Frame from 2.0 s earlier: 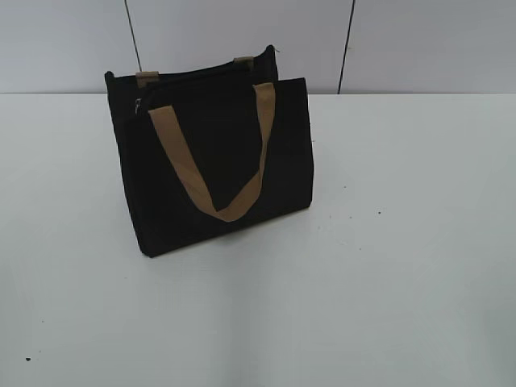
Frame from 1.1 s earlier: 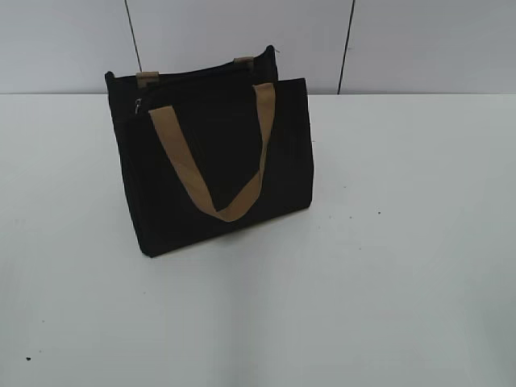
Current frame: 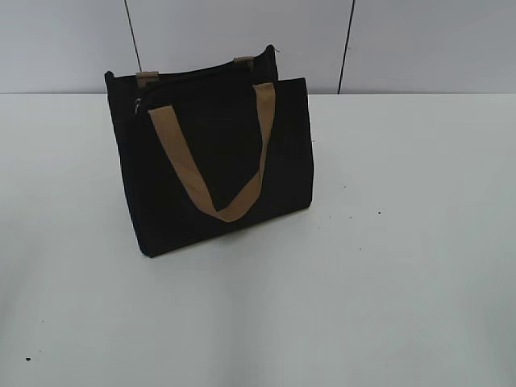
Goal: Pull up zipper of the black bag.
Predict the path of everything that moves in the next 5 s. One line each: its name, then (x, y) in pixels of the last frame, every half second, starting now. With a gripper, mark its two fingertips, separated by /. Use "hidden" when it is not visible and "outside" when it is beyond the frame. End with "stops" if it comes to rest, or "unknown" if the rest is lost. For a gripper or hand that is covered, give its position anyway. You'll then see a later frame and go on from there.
metal zipper pull: (138, 106) (138, 106) (138, 106) (138, 106) (138, 106) (138, 106) (137, 105) (134, 102) (120, 92) (119, 94) (116, 89)
robot's left gripper: outside outside (23, 152)/(46, 162) (57, 141)/(72, 151) (105, 153)/(115, 166) (143, 155)/(152, 169) (146, 164)/(151, 171) (139, 159)/(140, 159) (136, 149)/(136, 150) (120, 151)/(120, 151) (120, 145)/(121, 145)
robot's right gripper: outside outside outside outside outside outside outside outside outside (429, 9)/outside outside

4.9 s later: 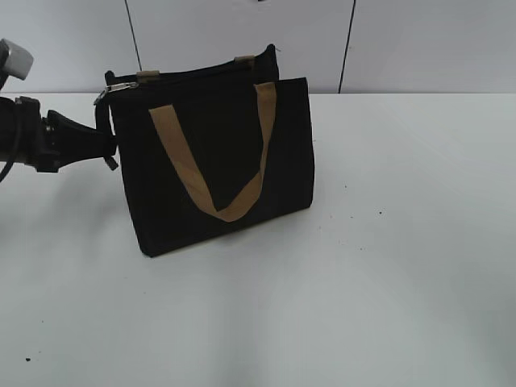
metal zipper pull: (116, 89) (116, 89) (116, 89) (115, 89) (114, 90) hidden hidden hidden hidden (186, 60) (226, 57)
robot's left gripper: (120, 145)/(121, 145) (121, 144)/(122, 145) (121, 144)/(122, 145) (121, 144)/(122, 145) (122, 144)/(123, 144) (123, 144)/(123, 144) (123, 144)/(123, 144) (122, 141)/(123, 142) (113, 149)/(113, 150) (111, 155)/(111, 155) (91, 150)/(91, 150)
robot's right gripper: outside (127, 49)/(126, 14) (104, 94)/(99, 59) (104, 109)/(95, 76) (103, 106)/(96, 79) (105, 115)/(100, 96) (91, 100)/(91, 99) (105, 90)/(105, 90) (126, 60)/(126, 60) (170, 48)/(170, 48) (243, 42)/(243, 42)

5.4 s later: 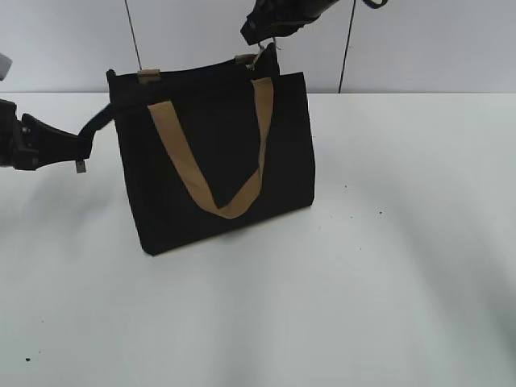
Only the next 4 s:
metal zipper pull: (259, 55) (259, 75) stops
robot's left gripper: (93, 148)/(94, 148) (52, 112)/(78, 124) outside outside outside outside stops
robot's right gripper: (251, 42)/(256, 38) (269, 14)/outside (408, 36)/(449, 9) (501, 3)/outside outside outside stops

